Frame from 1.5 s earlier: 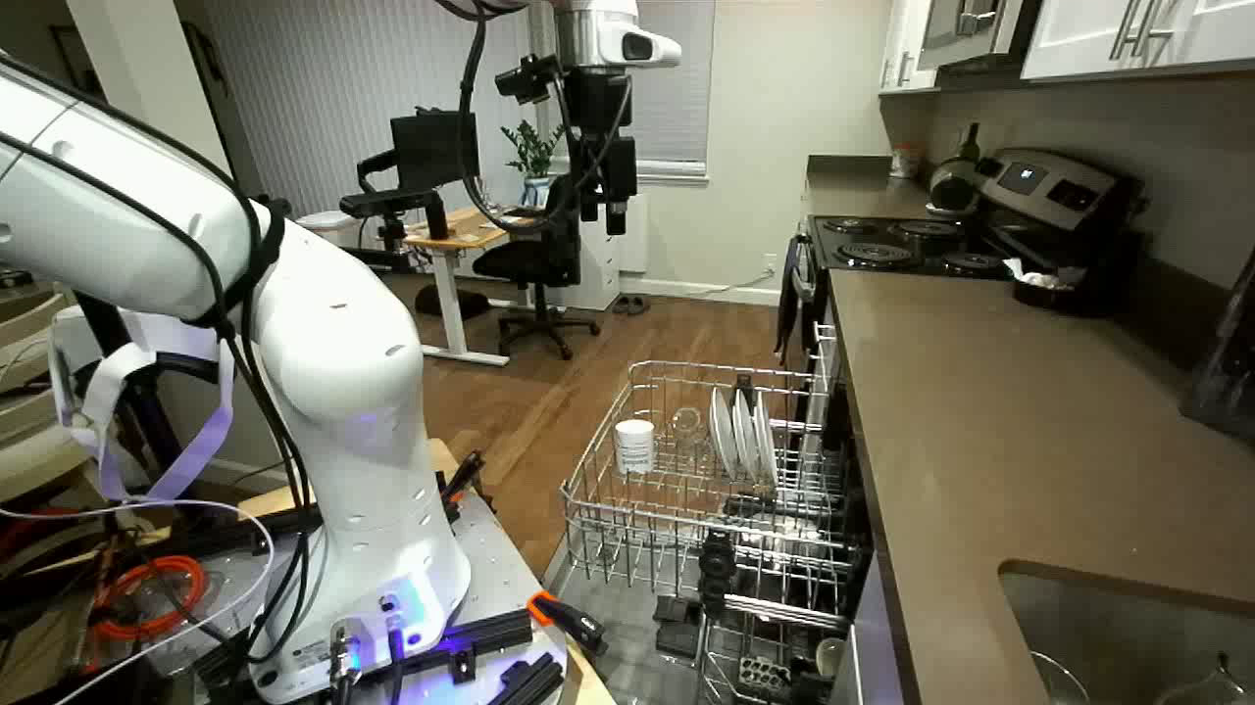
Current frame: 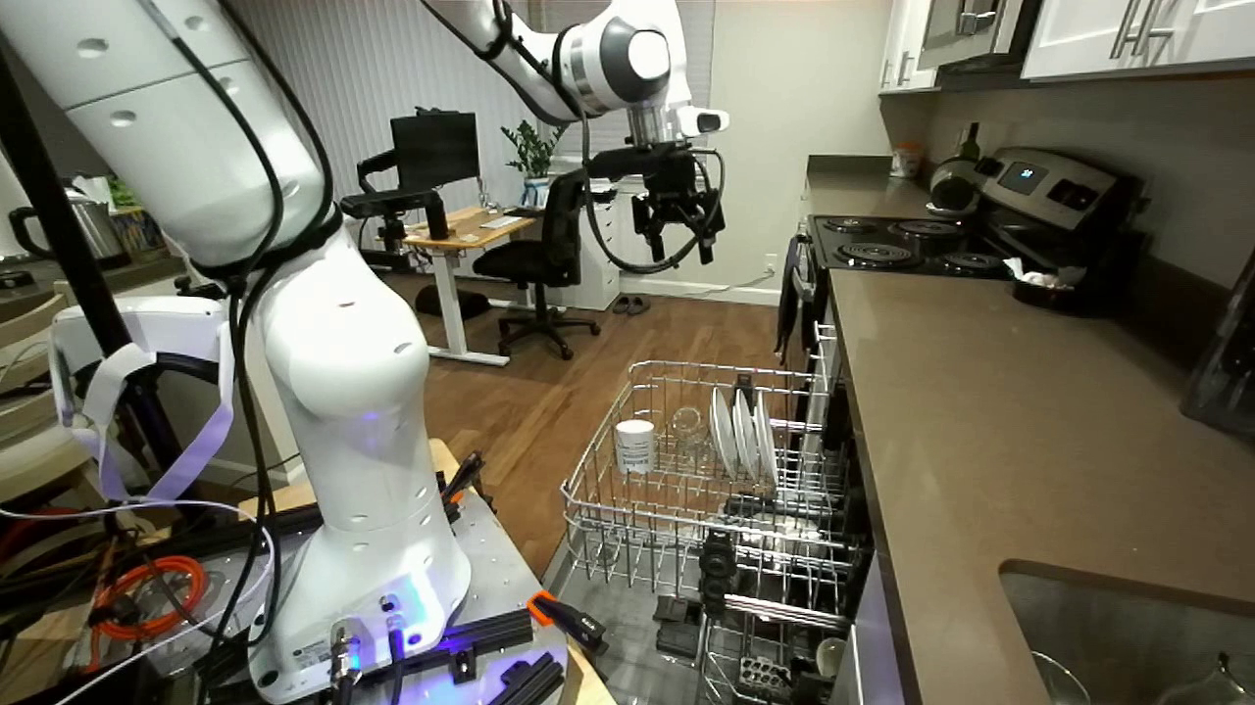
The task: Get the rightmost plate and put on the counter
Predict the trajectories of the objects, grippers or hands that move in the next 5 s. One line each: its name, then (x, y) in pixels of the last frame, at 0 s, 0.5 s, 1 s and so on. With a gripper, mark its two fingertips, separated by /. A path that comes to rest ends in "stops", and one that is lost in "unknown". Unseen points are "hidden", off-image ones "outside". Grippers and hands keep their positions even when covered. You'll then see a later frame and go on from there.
gripper: (704, 263)/(661, 261) (741, 267)/(694, 269) (772, 286)/(726, 290) (783, 324)/(739, 327) (787, 347)/(743, 349) (776, 375)/(732, 375) (782, 401)/(739, 401) (786, 396)/(744, 393) (788, 389)/(745, 385) (786, 415)/(749, 412) (775, 426)/(759, 424)

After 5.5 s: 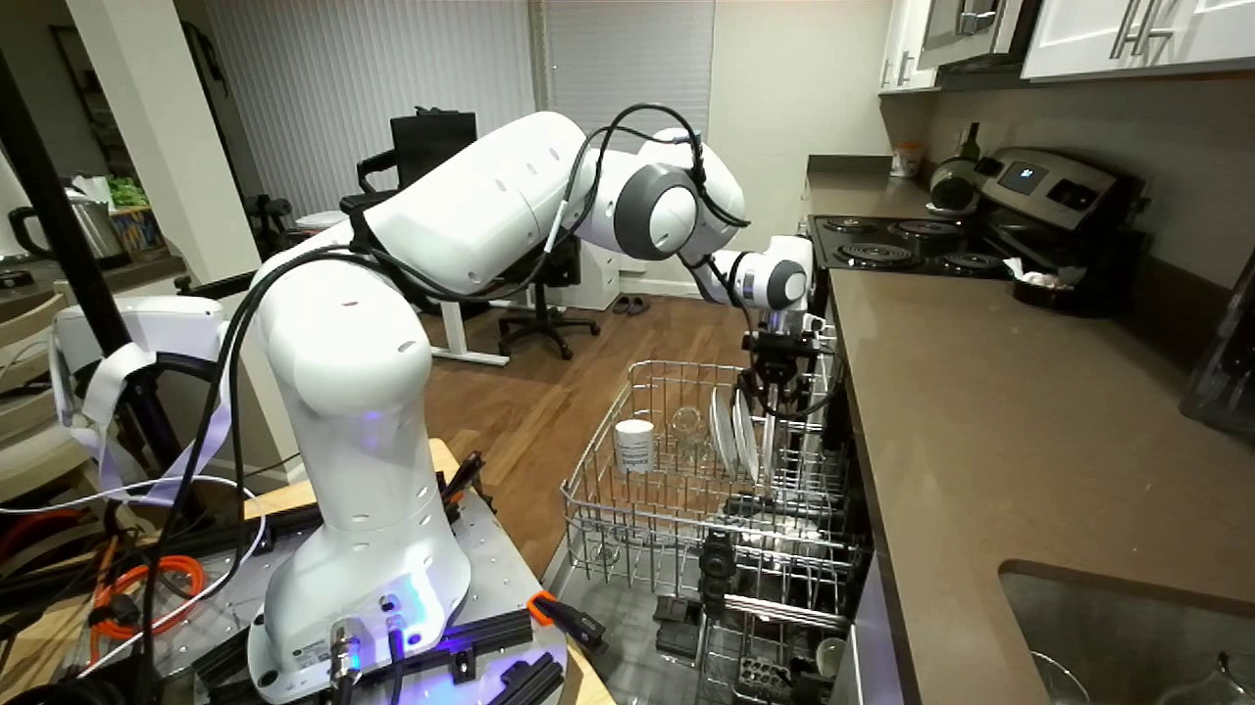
white plate: (767, 437) (770, 429) (772, 405) (774, 371) (779, 342) (796, 330) (813, 320) (833, 325) (854, 330) (877, 338) (901, 347)
gripper: (774, 419)/(767, 418) (775, 410)/(769, 408) (778, 381)/(770, 380) (776, 351)/(769, 350) (774, 308)/(766, 308) (788, 293)/(780, 294) (800, 291)/(792, 294) (810, 288)/(802, 291) (830, 304)/(822, 308) (848, 320)/(842, 325) (874, 334)/(869, 340)

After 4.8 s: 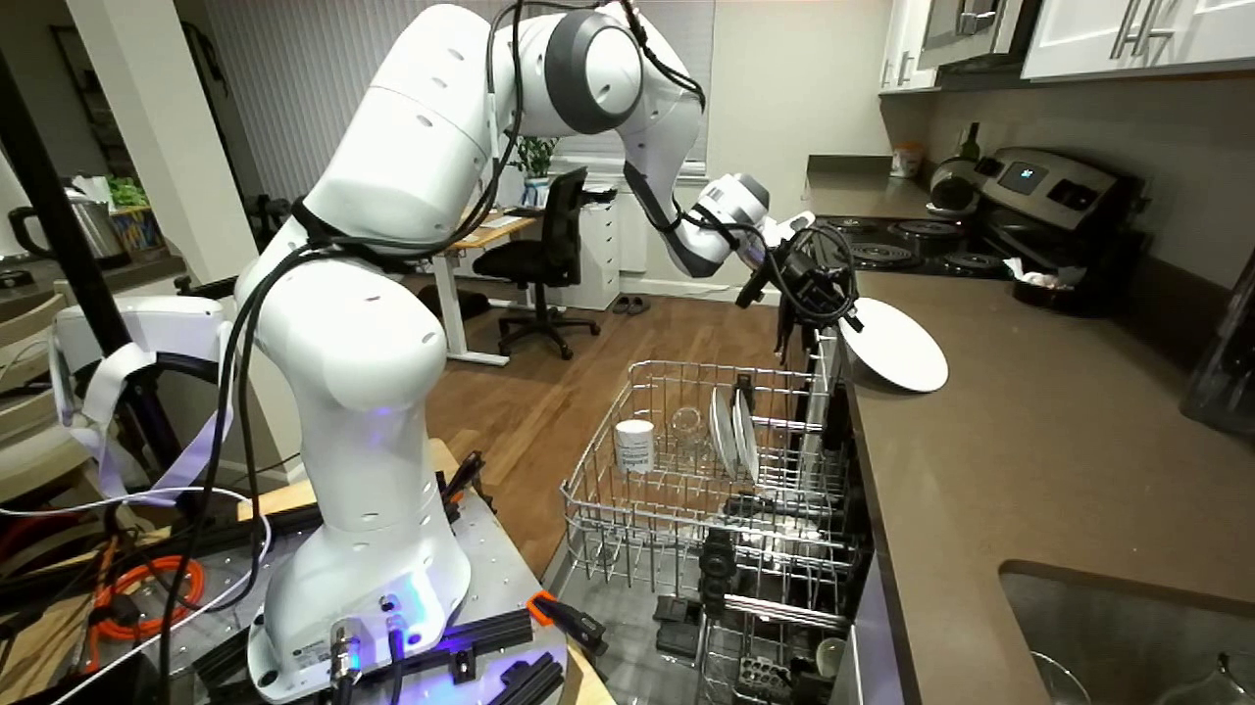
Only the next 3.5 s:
white plate: (892, 345) (915, 351) (934, 358) (928, 369) stops
gripper: (863, 329)/(857, 334) (892, 341)/(886, 346) (902, 342)/(895, 347) (887, 358)/(871, 368) (892, 351)/(866, 365) (861, 346)/(828, 360) (824, 333)/(778, 345) (791, 314)/(741, 318)

